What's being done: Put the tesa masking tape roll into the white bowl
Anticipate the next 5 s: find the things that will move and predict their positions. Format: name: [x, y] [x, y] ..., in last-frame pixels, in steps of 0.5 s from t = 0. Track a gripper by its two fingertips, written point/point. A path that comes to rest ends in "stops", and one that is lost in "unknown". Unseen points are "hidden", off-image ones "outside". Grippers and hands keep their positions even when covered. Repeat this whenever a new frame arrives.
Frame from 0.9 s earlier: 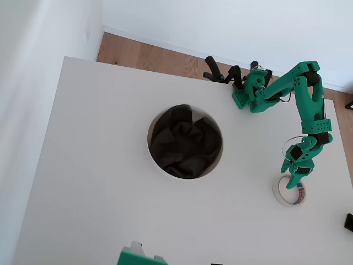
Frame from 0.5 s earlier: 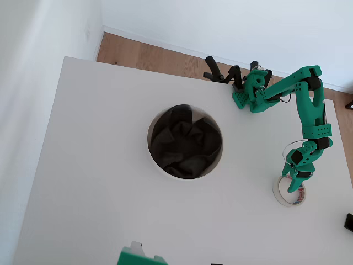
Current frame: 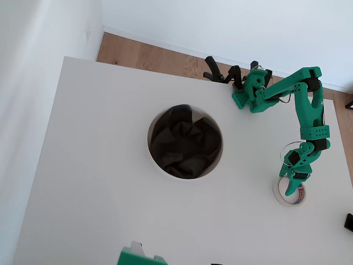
masking tape roll: [289, 191] [290, 191] [290, 191] [290, 191] [292, 189] [296, 185] [284, 175] [247, 156] [210, 137] [191, 134] [183, 142]
gripper: [280, 179]/[284, 196] [281, 178]/[286, 197] [291, 176]/[298, 195] [290, 174]/[297, 194] [286, 169]/[290, 185] [289, 170]/[289, 172] [301, 168]/[302, 170] [293, 158]/[293, 159] [228, 124]/[227, 125] [189, 135]/[188, 135] [189, 144]/[183, 147]

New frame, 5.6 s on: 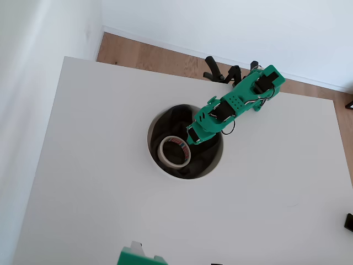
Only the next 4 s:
gripper: [189, 145]/[189, 145] [196, 161]/[196, 161] [224, 162]/[224, 162] [304, 149]/[304, 149] [277, 140]/[277, 140] [263, 135]/[263, 135] stops

